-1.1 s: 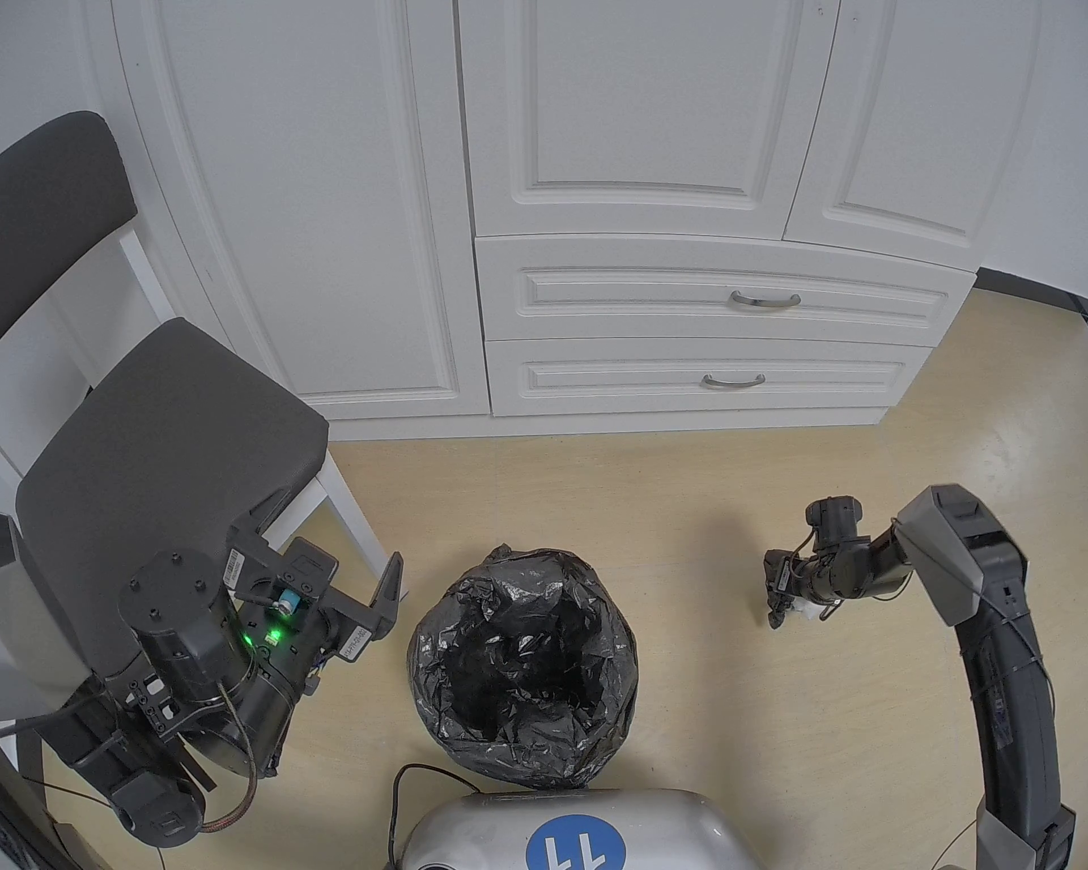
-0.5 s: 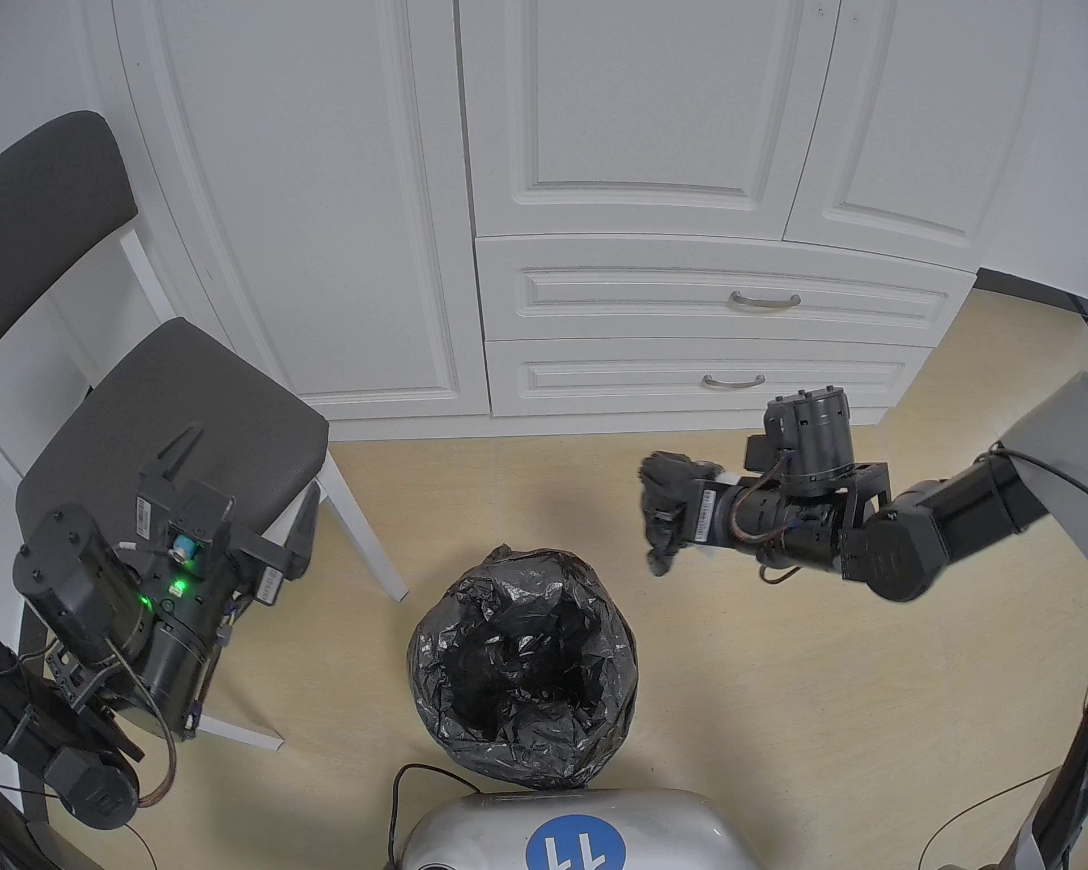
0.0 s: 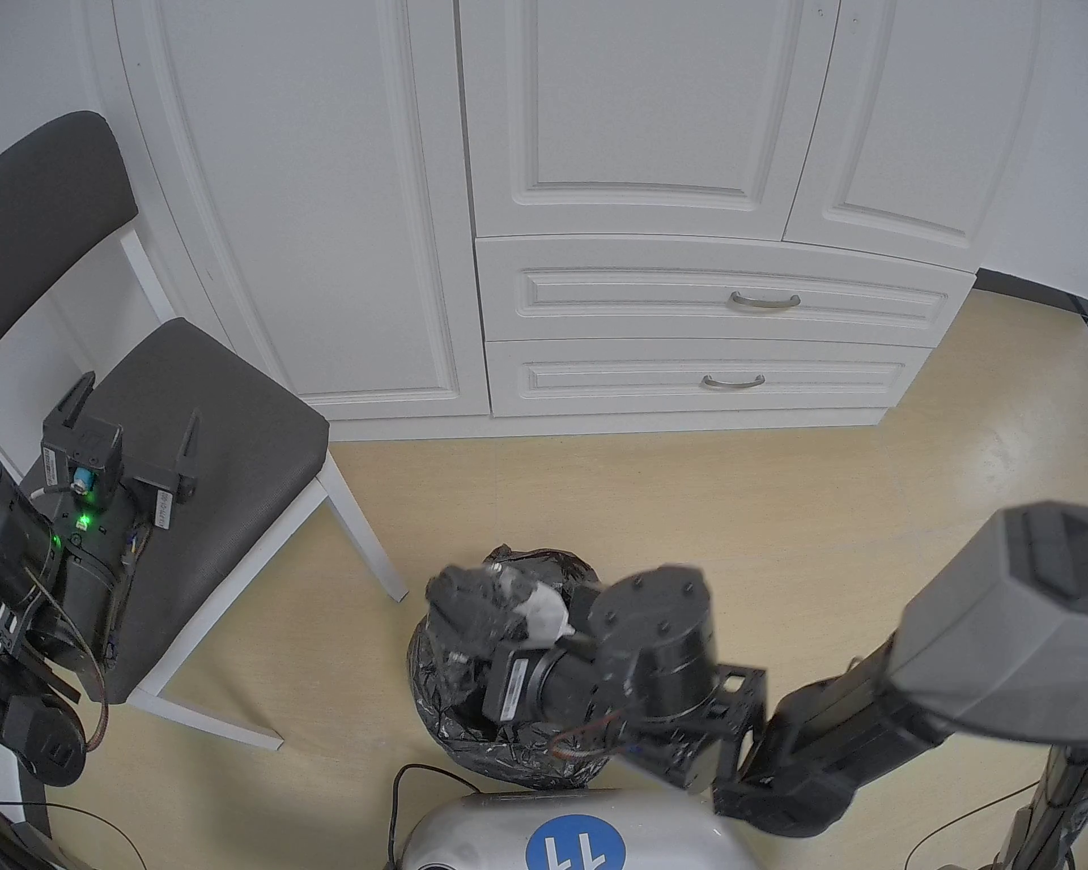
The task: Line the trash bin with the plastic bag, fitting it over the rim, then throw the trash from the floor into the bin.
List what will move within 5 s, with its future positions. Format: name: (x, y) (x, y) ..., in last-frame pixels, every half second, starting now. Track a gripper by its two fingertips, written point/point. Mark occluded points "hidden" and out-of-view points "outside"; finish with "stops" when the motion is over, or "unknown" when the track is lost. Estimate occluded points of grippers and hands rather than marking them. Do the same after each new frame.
crumpled gray and white wrapper: (500, 610) (495, 671) (496, 652) (505, 652) (520, 676) hidden hidden (539, 698) stops
robot's left gripper: (93, 382)/(193, 418) (56, 366)/(152, 393) (52, 365)/(148, 391) (49, 362)/(146, 387) (48, 361)/(145, 386) (56, 359)/(154, 386) (68, 363)/(167, 388) (13, 405)/(104, 425) outside outside outside
robot's right gripper: (482, 634)/(489, 634) (476, 695)/(481, 695) (480, 669)/(485, 669) (491, 665)/(496, 665) (452, 672)/(529, 671) (464, 666)/(546, 659) (611, 551)/(705, 529) (869, 475)/(946, 464) outside outside outside

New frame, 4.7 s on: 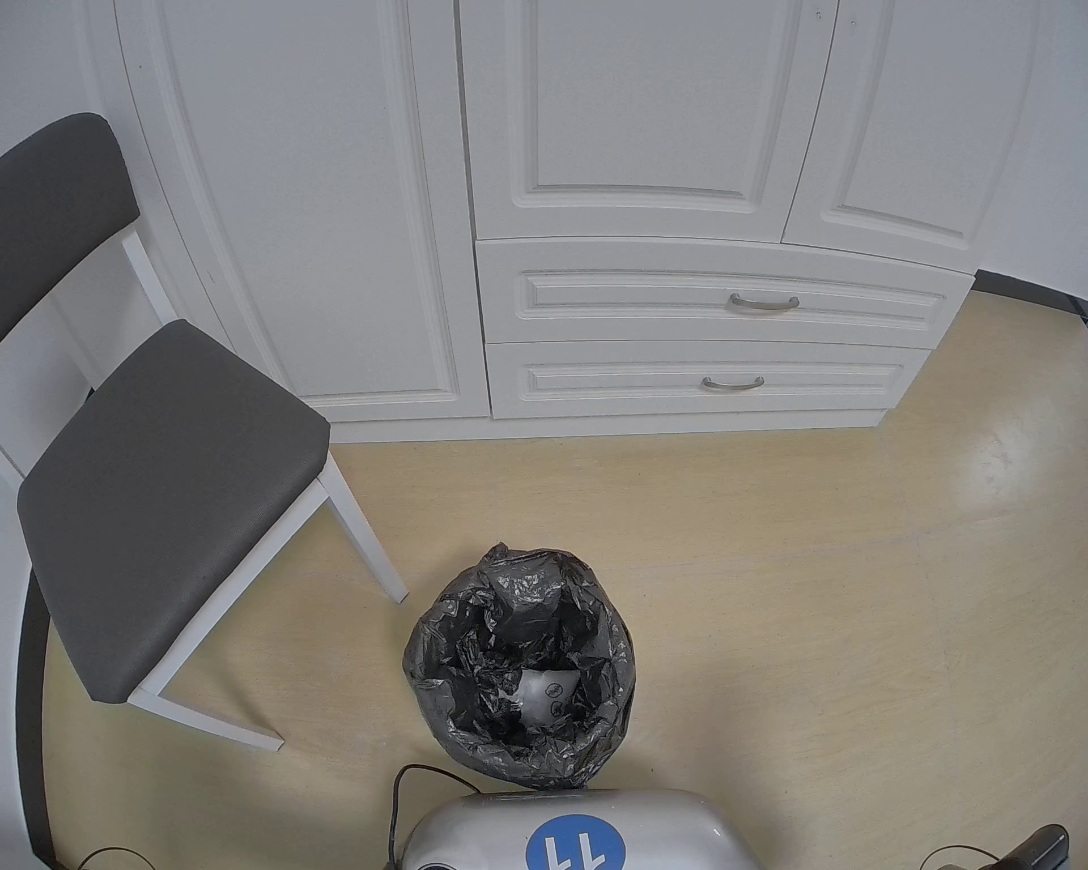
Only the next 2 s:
robot's left gripper: outside outside (35, 725)/(110, 759) (45, 733)/(123, 769) (45, 733)/(122, 768)
robot's right gripper: outside (1085, 672)/outside (1041, 711)/outside (1026, 726)/(1082, 692) (1010, 743)/(1069, 704)

